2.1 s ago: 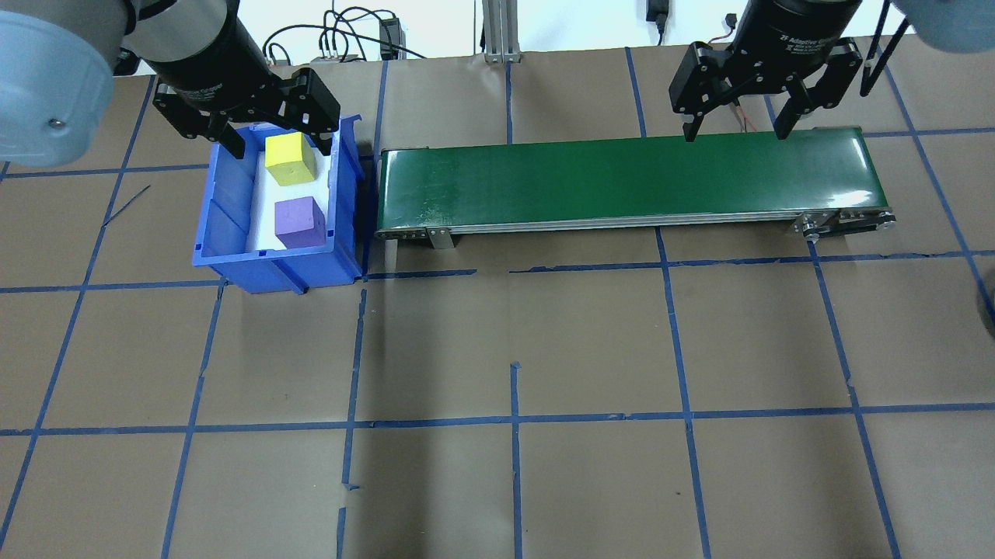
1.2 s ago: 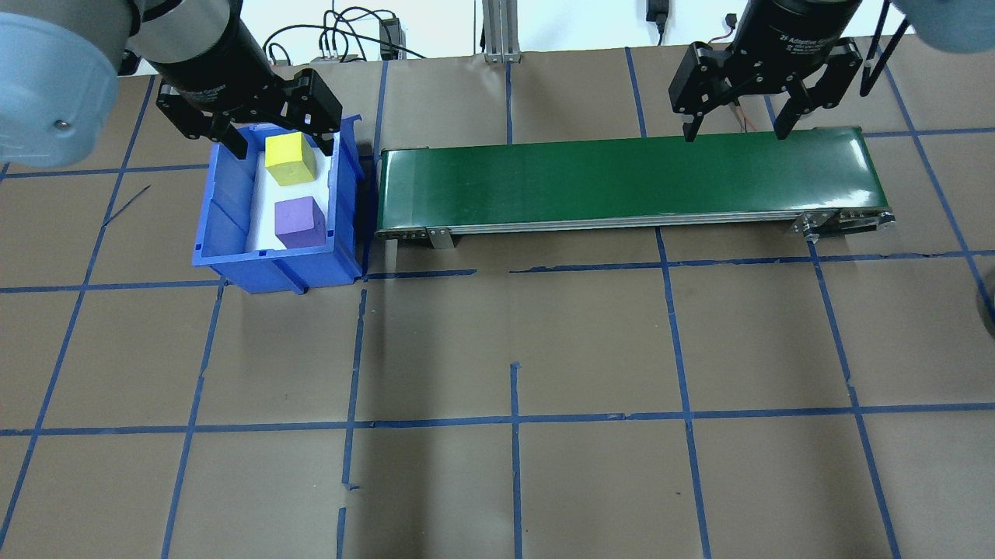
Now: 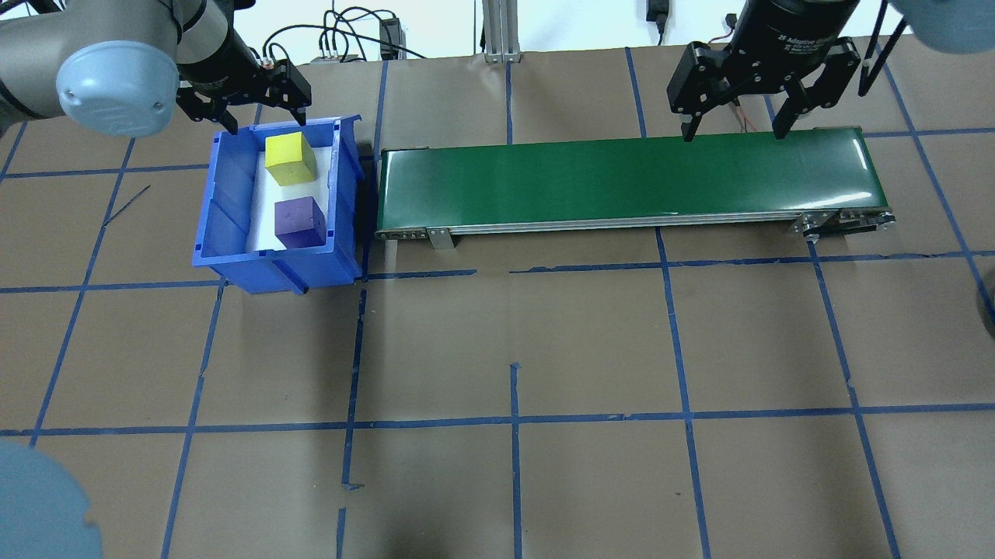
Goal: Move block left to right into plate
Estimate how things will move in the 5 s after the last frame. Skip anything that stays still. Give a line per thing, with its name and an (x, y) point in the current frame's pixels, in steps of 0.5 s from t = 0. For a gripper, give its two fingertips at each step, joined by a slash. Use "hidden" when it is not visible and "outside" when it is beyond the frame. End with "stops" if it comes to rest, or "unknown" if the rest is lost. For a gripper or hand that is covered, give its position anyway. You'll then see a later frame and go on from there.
yellow block: (289, 158) (289, 158) (289, 159) (288, 163) (287, 166) (285, 171) (286, 178) (286, 180) (284, 176) (291, 133) (349, 126)
robot's left gripper: (239, 128)/(302, 120) (232, 99)/(287, 91) (250, 122)/(301, 113) (268, 149)/(316, 140) (273, 154)/(322, 146) (261, 155)/(312, 148) (261, 172)/(313, 163) (276, 199)/(315, 192) (287, 192)/(298, 191) (272, 135)/(284, 134) (363, 136)/(376, 136)

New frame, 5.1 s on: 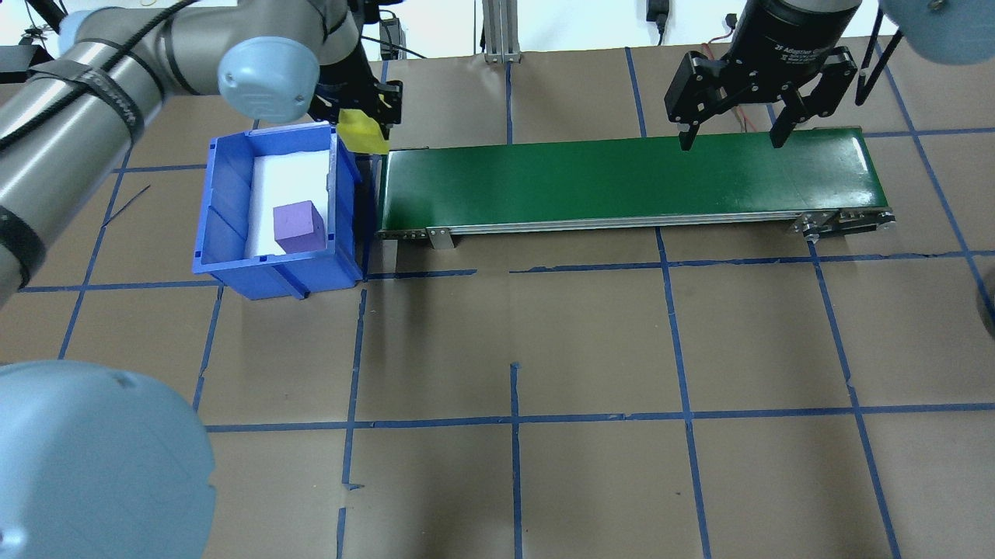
yellow block: (362, 129) (413, 170) (437, 172) (454, 172) (474, 171) (500, 171) (516, 170) (533, 169) (562, 167) (583, 166) (605, 166)
purple block: (298, 227) (298, 227) (298, 227) (298, 227) (298, 227) (298, 227) (298, 227) (298, 227) (294, 218) (279, 177) (303, 128)
robot's left gripper: (377, 144)/(391, 145) (390, 171)/(445, 176) (373, 146)/(431, 150) (259, 126)/(320, 121) (259, 166)/(314, 153) (257, 197)/(309, 181) (267, 220)/(315, 196) (280, 232)/(323, 211) (296, 236)/(318, 226) (271, 183)/(293, 174) (298, 120)/(321, 115)
robot's right gripper: (687, 143)/(771, 141) (687, 144)/(771, 142) (687, 144)/(771, 142) (687, 144)/(771, 142) (687, 144)/(771, 142) (687, 145)/(771, 142) (687, 145)/(771, 143) (691, 144)/(775, 141) (730, 110)/(808, 112) (771, 96)/(837, 105) (782, 94)/(844, 104)

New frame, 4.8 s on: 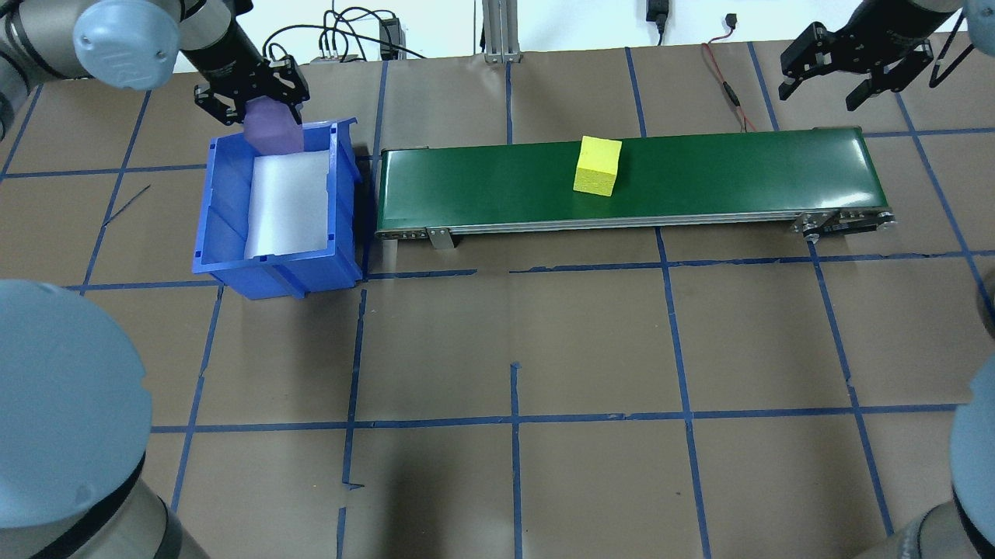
yellow block: (597, 166) (617, 165) (638, 164) (658, 163) (679, 162) (700, 160) (715, 160) (737, 159) (760, 158) (779, 157) (800, 158)
purple block: (272, 126) (350, 131) (389, 160) (410, 174) (423, 174) (444, 173) (459, 172) (481, 171) (504, 170) (525, 169) (546, 168)
robot's left gripper: (271, 134)/(295, 126) (352, 131)/(374, 129) (396, 171)/(426, 171) (386, 167)/(441, 166) (385, 153)/(441, 150) (346, 130)/(416, 127) (268, 190)/(345, 186) (244, 191)/(323, 187) (234, 190)/(316, 186) (237, 197)/(320, 198) (247, 200)/(329, 205)
robot's right gripper: (783, 94)/(847, 105) (768, 98)/(826, 109) (756, 92)/(810, 105) (756, 92)/(809, 106) (754, 99)/(807, 112) (752, 105)/(804, 118) (752, 105)/(804, 119) (751, 107)/(802, 121) (745, 119)/(796, 133) (751, 135)/(784, 143) (785, 161)/(806, 163)

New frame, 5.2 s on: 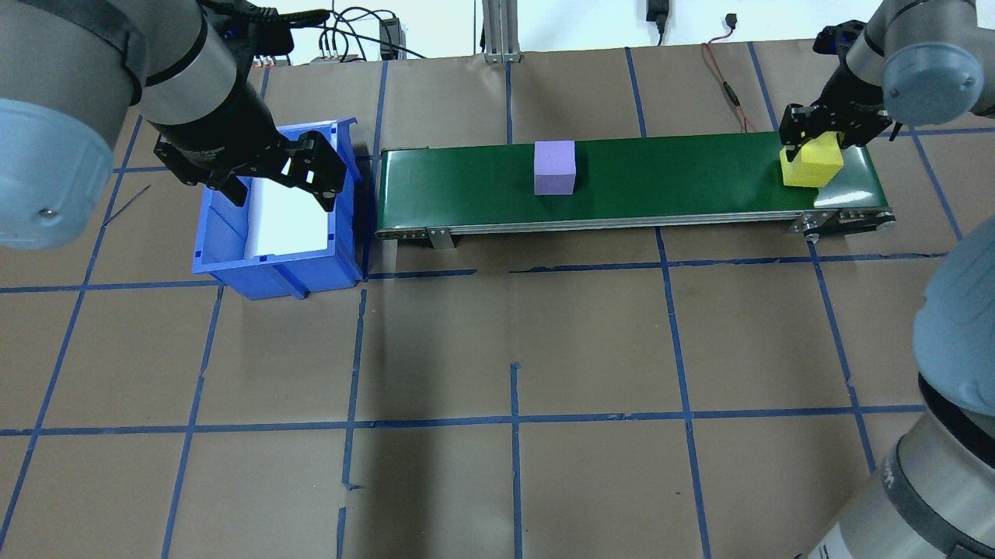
yellow block: (812, 158) (893, 171) (992, 247) hidden hidden hidden hidden hidden hidden hidden hidden
purple block: (555, 168) (573, 166) (595, 166) (615, 165) (632, 164) (657, 163) (680, 161) (698, 160) (717, 159) (745, 158) (767, 157)
robot's right gripper: (796, 159)/(815, 159) (892, 162)/(906, 162) outside outside outside outside (950, 210)/outside (829, 126)/(885, 138) (781, 110)/(831, 126) (751, 115)/(798, 131) (745, 128)/(791, 141)

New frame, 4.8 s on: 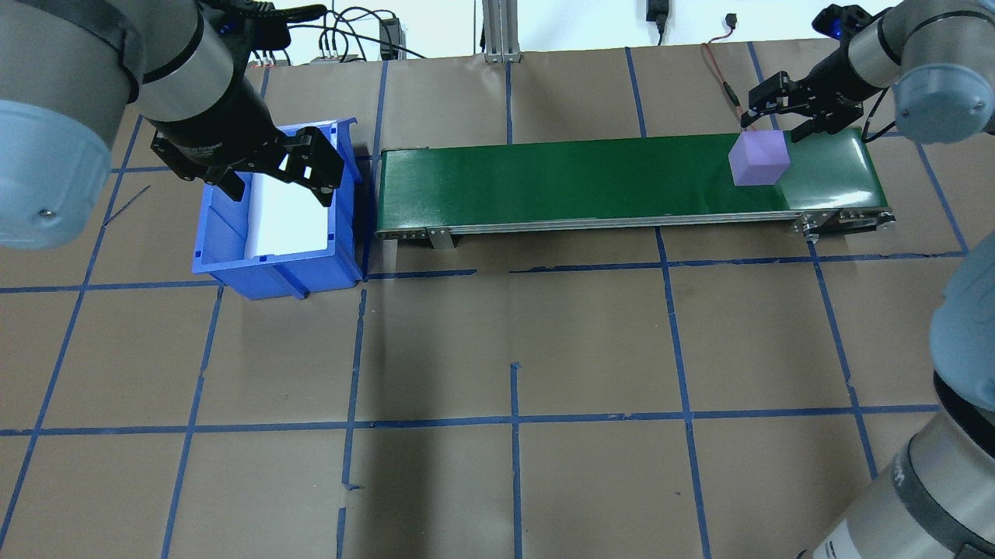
purple block: (759, 157) (780, 157) (819, 161) (899, 152) (989, 202) hidden hidden hidden hidden hidden hidden
robot's right gripper: (745, 122)/(791, 137) (760, 145)/(785, 150) (800, 158)/(818, 158) (876, 149)/(896, 147) outside outside outside outside (955, 218)/outside (726, 145)/(799, 135) (679, 123)/(758, 115)

